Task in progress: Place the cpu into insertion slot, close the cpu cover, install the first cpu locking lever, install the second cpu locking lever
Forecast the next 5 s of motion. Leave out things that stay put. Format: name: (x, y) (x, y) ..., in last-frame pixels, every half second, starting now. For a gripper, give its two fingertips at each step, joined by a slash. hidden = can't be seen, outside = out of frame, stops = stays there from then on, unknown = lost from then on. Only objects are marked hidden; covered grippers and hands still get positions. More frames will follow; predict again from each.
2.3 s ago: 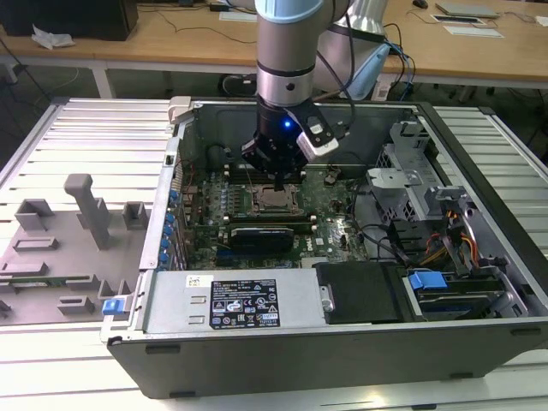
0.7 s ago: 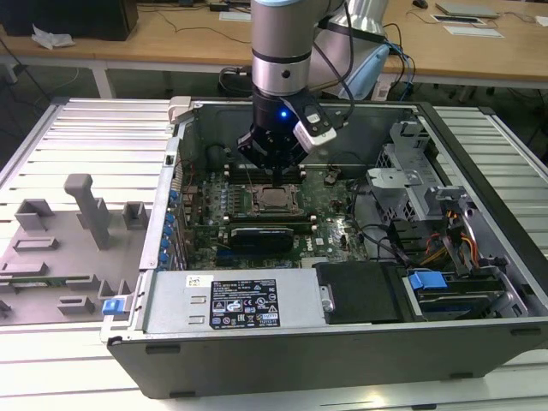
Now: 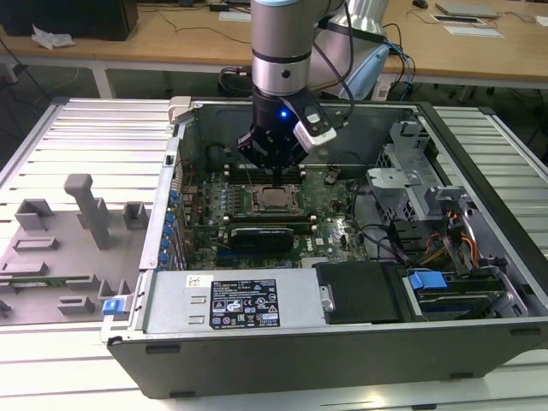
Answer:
gripper: (277, 184)/(276, 184) (277, 183)/(276, 184) (277, 183)/(276, 183) (276, 183)/(275, 183) (273, 183)/(273, 183) (270, 183)/(270, 183) (268, 182)/(267, 182) (263, 181)/(263, 181) (258, 181)/(258, 181) (258, 179)/(257, 179) (258, 172)/(258, 172)

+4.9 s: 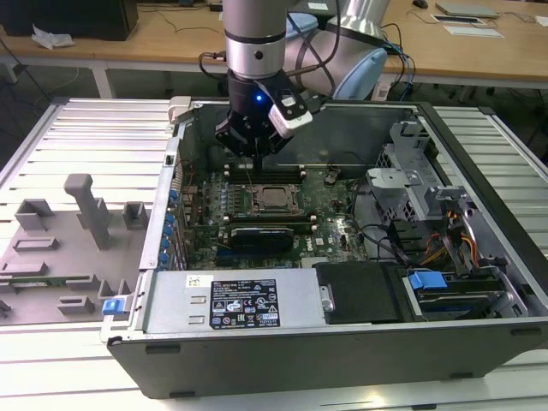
metal CPU locking lever: (247, 173) (247, 173) (247, 173) (247, 173) (247, 173) (247, 173) (247, 173) (247, 173) (250, 173) (256, 173) (267, 177)
gripper: (258, 173)/(258, 173) (257, 172)/(256, 172) (247, 172)/(247, 172) (241, 171)/(241, 171) (237, 171)/(236, 171) (236, 168)/(236, 168) (237, 162)/(236, 162) (236, 159)/(236, 159) (241, 159)/(241, 159) (250, 159)/(250, 159) (268, 160)/(268, 160)

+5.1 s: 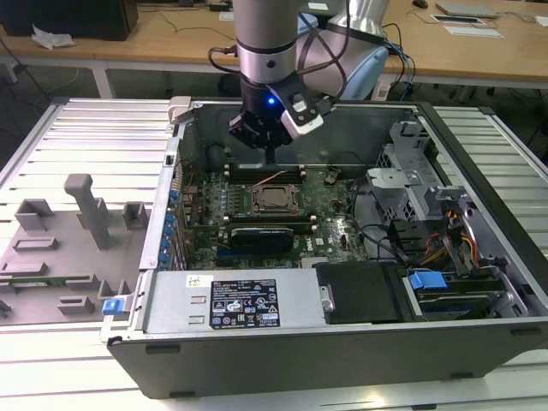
gripper: (270, 160)/(269, 160) (272, 161)/(272, 161) (272, 161)/(272, 161) (273, 162)/(272, 162) (273, 165)/(272, 165) (272, 168)/(272, 169) (272, 171)/(272, 171) (276, 173)/(276, 173) stops

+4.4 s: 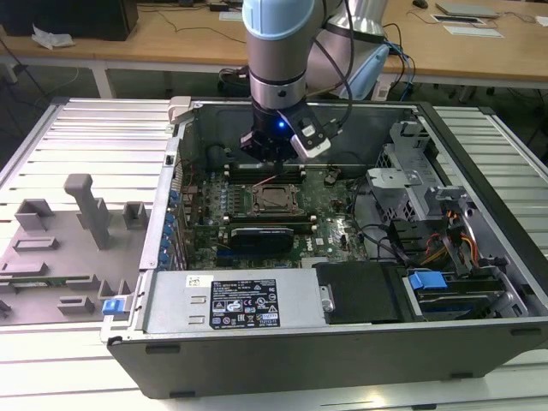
gripper: (278, 171)/(278, 171) (279, 171)/(279, 171) (282, 174)/(282, 174) (282, 175)/(282, 175) (282, 175)/(282, 175) (282, 176)/(282, 176) (282, 177)/(282, 177) stops

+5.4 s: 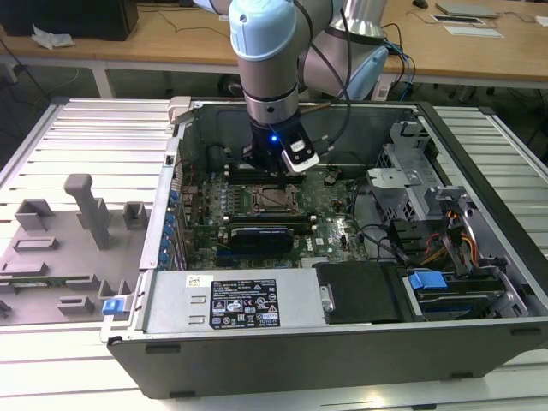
gripper: (283, 182)/(282, 182) (283, 183)/(282, 183) (283, 184)/(282, 184) (283, 184)/(282, 184) (283, 181)/(283, 181) (282, 181)/(282, 181) (278, 186)/(278, 186) stops

